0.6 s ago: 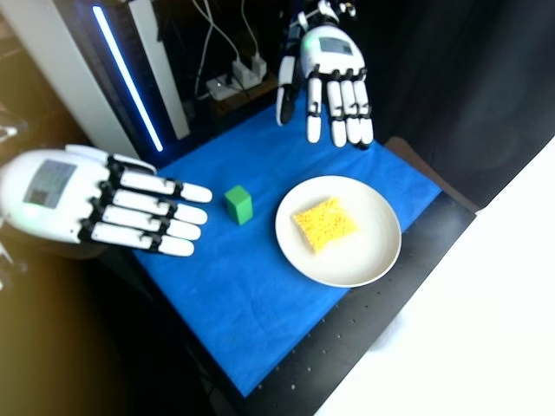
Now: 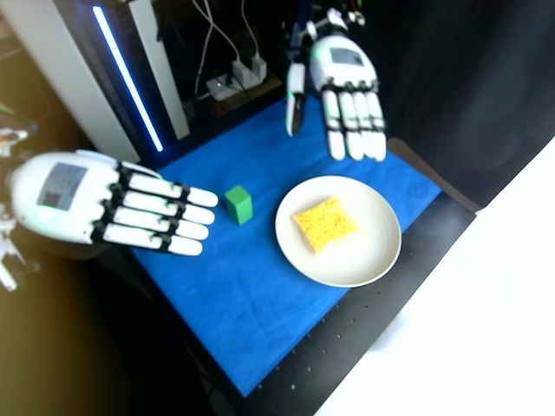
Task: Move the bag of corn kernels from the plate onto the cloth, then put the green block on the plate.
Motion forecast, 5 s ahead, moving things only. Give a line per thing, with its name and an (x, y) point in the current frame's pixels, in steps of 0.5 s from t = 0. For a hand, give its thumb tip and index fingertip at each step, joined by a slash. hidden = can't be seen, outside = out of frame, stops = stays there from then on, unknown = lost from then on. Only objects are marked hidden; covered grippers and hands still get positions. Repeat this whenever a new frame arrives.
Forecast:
bag of yellow corn kernels: (325, 224) (327, 219) (329, 214) (330, 208) (319, 179) (296, 139) (268, 142) (268, 146) stops
left robot hand: (160, 178)/(216, 201) (162, 181)/(218, 201) (164, 184)/(220, 202) (165, 186)/(221, 202) (166, 187)/(222, 203) (166, 187)/(222, 205) (170, 185)/(225, 201) (181, 177)/(234, 187) (200, 176)/(240, 180) (219, 176)/(246, 174) (245, 169)/(266, 162)
right robot hand: (292, 133)/(337, 158) (299, 159)/(336, 186) (306, 184)/(334, 214) (312, 202)/(333, 234) (305, 173)/(320, 200) (281, 130)/(292, 152) (251, 119)/(279, 153) (265, 107)/(319, 137) (281, 105)/(338, 125) (297, 103)/(357, 114) (307, 103)/(367, 108)

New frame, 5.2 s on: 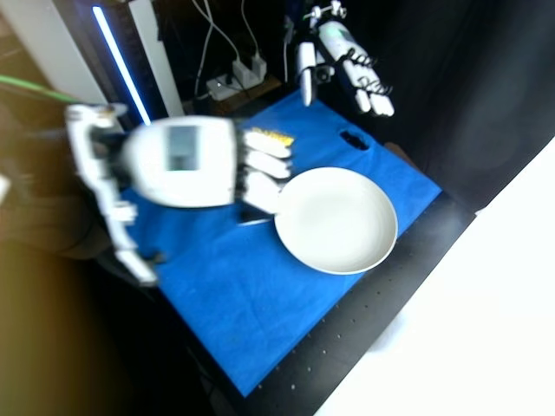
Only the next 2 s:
left robot hand: (260, 163)/(283, 154) (331, 177)/(349, 169) (334, 196)/(350, 191) (318, 154)/(353, 148) (305, 121)/(356, 114)
right robot hand: (307, 104)/(365, 110) (304, 107)/(362, 117) (307, 109)/(358, 120) (305, 107)/(356, 116) (304, 106)/(354, 113)

